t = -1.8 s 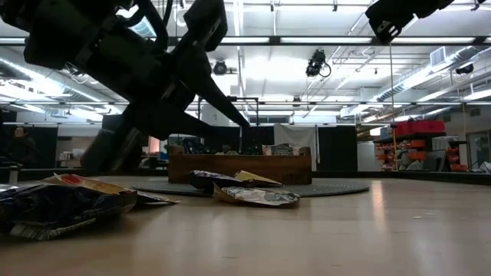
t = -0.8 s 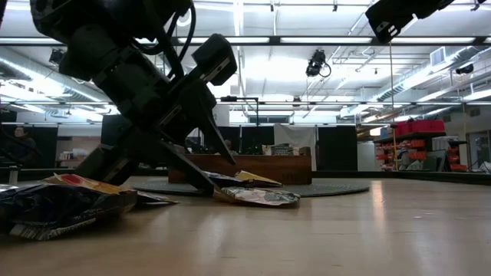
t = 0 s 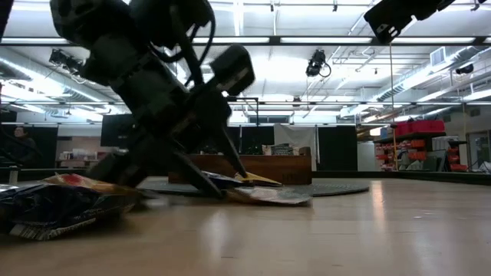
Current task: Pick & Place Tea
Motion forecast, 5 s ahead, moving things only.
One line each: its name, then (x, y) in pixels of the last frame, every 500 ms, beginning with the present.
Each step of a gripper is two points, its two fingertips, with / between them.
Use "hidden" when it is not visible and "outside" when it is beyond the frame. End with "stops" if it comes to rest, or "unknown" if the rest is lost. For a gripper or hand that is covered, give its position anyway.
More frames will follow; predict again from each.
pale patterned tea packet: (269, 195) (277, 192) (318, 159) (333, 91) (326, 59) (333, 35) (333, 34) (334, 31) (336, 23) (335, 21) (312, 48)
yellow and red tea packet: (114, 192) (130, 192) (147, 194) (150, 195) stops
robot's left gripper: (218, 203)/(241, 183) (231, 202)/(237, 198) (278, 157)/(278, 157) (306, 97)/(306, 97) (308, 64)/(308, 64) (316, 45)/(316, 45) (316, 45)/(316, 45) (316, 45)/(316, 45) (315, 37)/(316, 26) (300, 11)/outside (236, 19)/(239, 11)
robot's right gripper: (367, 17)/(367, 18) (367, 18)/(367, 19) (366, 20)/(365, 20) (363, 11)/(361, 15) (356, 5)/(353, 25) (349, 12)/(348, 35) (341, 21)/(341, 40) (341, 28)/(341, 28) (345, 19)/(345, 19) (349, 13)/(349, 13) (324, 53)/(324, 53)

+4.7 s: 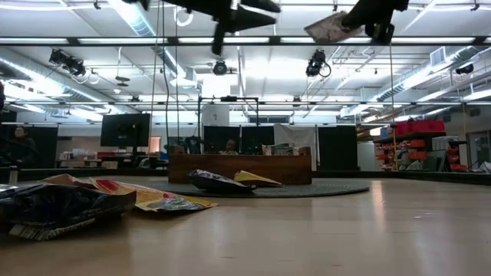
pale patterned tea packet: (333, 28) (298, 62) (284, 95) (284, 120) (284, 134) (283, 147) (282, 161) stops
robot's left gripper: (273, 21)/(277, 12) (219, 15)/(221, 8) (194, 12)/(196, 6) (191, 17)/(193, 10) (190, 18)/(192, 12) (190, 18)/(192, 12) (190, 18)/(192, 12) (190, 18)/(192, 12) (185, 21)/(187, 14) outside (138, 23)/(138, 12)
robot's right gripper: (343, 26)/(343, 26) (305, 61)/(305, 61) (291, 91)/(291, 91) (288, 111)/(288, 111) (289, 128)/(289, 128) (289, 130)/(288, 131) (289, 129)/(287, 131) (260, 89)/(261, 95) (241, 46)/(241, 46) (242, 5)/(242, 5) outside

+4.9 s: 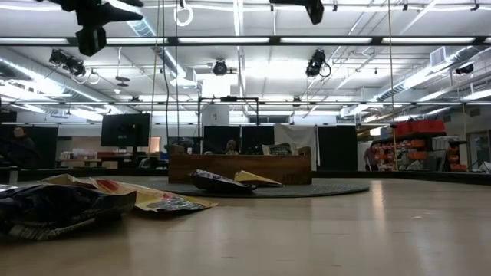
beige tea packet with dark label: (62, 184) (62, 184) (62, 184) (62, 184) (62, 184) (63, 184) (67, 179) (81, 167) (105, 153) (156, 100) (189, 62)
robot's left gripper: (142, 18)/(142, 7) (102, 77)/(104, 66) (43, 120)/(53, 110) (19, 154)/(46, 135) (19, 174)/(57, 152) (30, 192)/(70, 172) (35, 191)/(55, 182) (52, 185)/(52, 185) (84, 161)/(84, 161) (141, 108)/(141, 108) (173, 73)/(173, 73)
robot's right gripper: outside (281, 5)/(281, 5) (281, 6)/(281, 6) (282, 10)/(282, 10) (283, 12)/(283, 12) (287, 16)/(287, 16) (287, 17)/(287, 17) (287, 18)/(287, 18) (287, 17)/(287, 18) (286, 14)/(287, 20) outside/(268, 24)

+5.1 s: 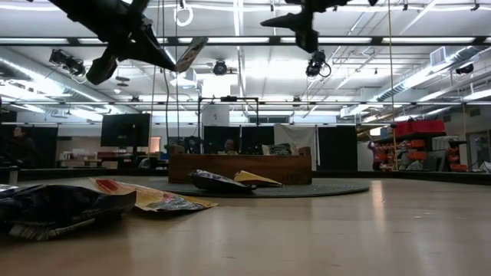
beige tea packet with dark label: (191, 55) (193, 55) (194, 54) (195, 52) (198, 55) (239, 61) (267, 85) (285, 110) (288, 126) (290, 141) (292, 144)
robot's left gripper: (175, 69)/(175, 69) (176, 68)/(176, 68) (177, 67)/(177, 67) (179, 65)/(179, 65) (179, 65)/(179, 64) (171, 65)/(175, 58) (157, 56)/(161, 48) stops
robot's right gripper: outside/(261, 23) outside/(221, 26) (198, 13)/(206, 39) (196, 32)/(205, 54) (201, 45)/(202, 46) (245, 48)/(245, 48) (281, 82)/(281, 82) (290, 108)/(290, 108) (294, 129)/(294, 129) (295, 143)/(295, 143) (296, 139)/(293, 140)

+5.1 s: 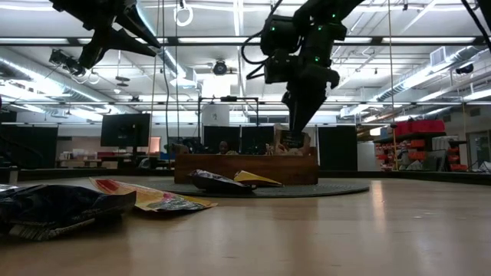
orange tea packet: hidden hidden hidden hidden hidden hidden hidden hidden (43, 177) (87, 148) (144, 99)
robot's left gripper: (157, 55)/(161, 47) (149, 58)/(152, 50) (122, 43)/(124, 35) (64, 51)/(65, 45) outside outside outside outside/(8, 186) (9, 191)/(10, 191) (79, 149)/(79, 148) (153, 88)/(153, 88)
robot's right gripper: (296, 134)/(292, 135) (263, 80)/(263, 90) (244, 26)/(244, 27) (287, 17)/(287, 17) (303, 18)/(303, 18) (310, 5)/(310, 5) (316, 1)/(316, 1) (315, 9)/(315, 9) (315, 12)/(315, 12) (313, 13)/(313, 14) (308, 10)/(307, 11)

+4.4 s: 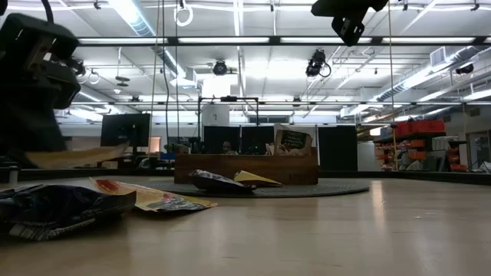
orange tea packet: (75, 157) (132, 109) (190, 61) (229, 31) (239, 31) (245, 33) (245, 34) (245, 35) (249, 36) (259, 35) (265, 42)
robot's left gripper: (65, 159)/(65, 158) (136, 102)/(137, 102) (197, 48)/(197, 48) (214, 42)/(214, 42) (224, 32)/(224, 32) (231, 38)/(231, 38) (231, 38)/(231, 38) (231, 38)/(231, 38) (231, 38)/(231, 37) (217, 15)/(222, 4) outside
robot's right gripper: (314, 12)/(314, 12) (309, 14)/(309, 14) (301, 8)/(301, 9) outside/(295, 0) outside/(287, 4) outside/(272, 22) (259, 6)/(262, 35) (253, 16)/(255, 29) (257, 29)/(257, 29) (267, 26)/(267, 26) (270, 28)/(270, 28)

